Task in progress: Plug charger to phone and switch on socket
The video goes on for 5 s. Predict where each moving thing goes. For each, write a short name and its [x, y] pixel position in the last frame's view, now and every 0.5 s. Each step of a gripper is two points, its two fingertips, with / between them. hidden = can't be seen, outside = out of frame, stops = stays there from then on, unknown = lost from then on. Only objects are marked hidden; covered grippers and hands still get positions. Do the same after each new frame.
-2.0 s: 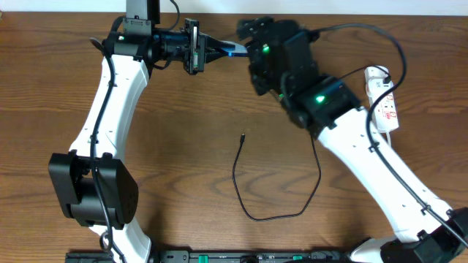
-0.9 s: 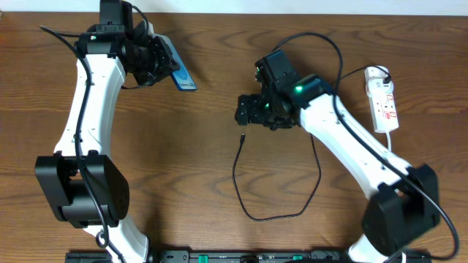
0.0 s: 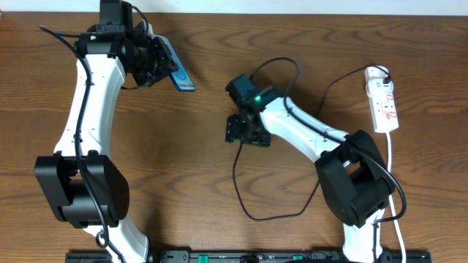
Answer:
robot's right gripper: [231, 138]/[254, 142] [239, 137]/[256, 140] [239, 142]/[253, 145] [242, 142]/[254, 145] [255, 147]/[267, 149] [257, 137]/[274, 137] [262, 144]/[274, 146] [264, 142]/[275, 145] [264, 138]/[272, 141] stops

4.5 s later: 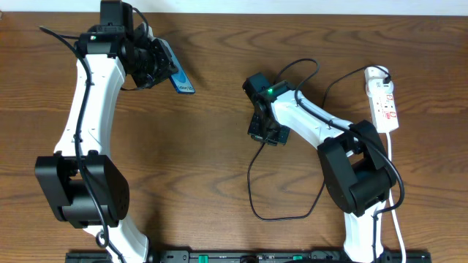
blue Galaxy smartphone: [173, 65] [173, 65] [173, 65] [173, 65] [181, 50] [202, 27] [209, 18] [224, 22] [238, 27] stops
black charging cable: [318, 151] [318, 151] [318, 151] [318, 151] [319, 149] [316, 143] [312, 137] [308, 133] [304, 129] stops
robot's left gripper: [175, 69]/[176, 69] [175, 69]/[176, 69] [175, 69]/[176, 69] [175, 69]/[176, 69] [182, 58]/[183, 57] [204, 21]/[205, 21] [209, 16]/[209, 16] [228, 19]/[228, 19] [238, 24]/[239, 24] stops
robot's right gripper: [265, 139]/[270, 140] [265, 141]/[270, 143] [265, 141]/[270, 142] [266, 141]/[269, 142] [266, 137]/[266, 137] [246, 111]/[246, 111] [250, 99]/[250, 99] [241, 91]/[241, 91] [239, 90]/[239, 90] [238, 84]/[238, 84] [237, 83]/[237, 83]

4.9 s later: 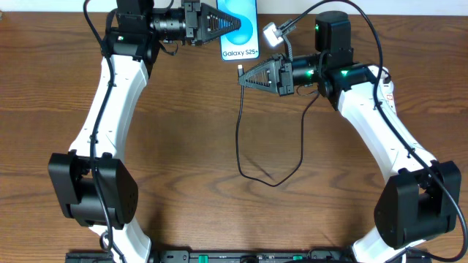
robot's right gripper: [237, 84]/[237, 84] [236, 80]/[236, 80] [237, 79]/[237, 79] [237, 78]/[237, 78] [238, 77]/[238, 77] stops

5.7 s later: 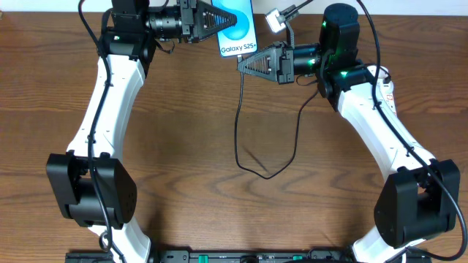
blue Galaxy smartphone: [234, 22] [234, 22] [233, 21] [233, 23] [227, 21] [193, 48] [175, 60] [156, 73] [137, 85] stops
black charging cable: [298, 122] [298, 122] [298, 122] [298, 123] [301, 137] stops
robot's left gripper: [235, 19]/[235, 19] [235, 19]/[235, 19] [234, 19]/[235, 19] [236, 21]/[236, 21] [229, 19]/[229, 19] [198, 51]/[199, 51] [150, 75]/[151, 75] [136, 81]/[137, 80] stops
robot's right gripper: [236, 70]/[236, 70] [236, 69]/[236, 69] [236, 69]/[236, 69] [236, 68]/[236, 63] [235, 71]/[236, 61] [233, 82]/[250, 85] [209, 84]/[239, 82] [210, 111]/[221, 111] [208, 118]/[216, 118] [212, 116]/[216, 116] [212, 116]/[215, 116]

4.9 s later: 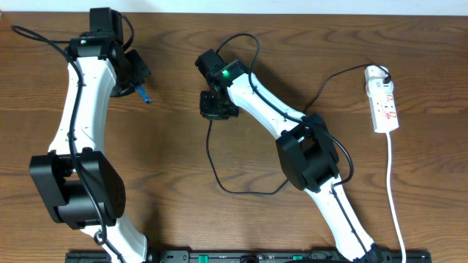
blue Galaxy smartphone: [137, 85] [140, 85] [179, 41] [204, 29] [222, 32] stops
black charging cable: [301, 137] [301, 137] [304, 136] [306, 132] [305, 129] [304, 128] stops
robot's left gripper: [136, 81]/[137, 81] [139, 81]/[140, 80] [184, 41]/[185, 40] [212, 31]/[213, 31] [225, 35]/[225, 35] stops
robot's right gripper: [212, 116]/[215, 116] [212, 115]/[212, 115] [232, 105]/[232, 105] [245, 95]/[245, 95] [244, 87]/[244, 87] [239, 86]/[239, 86] [232, 84]/[232, 84] [233, 83]/[233, 83] [232, 84]/[232, 84] [232, 84]/[232, 84] [237, 81]/[237, 81]

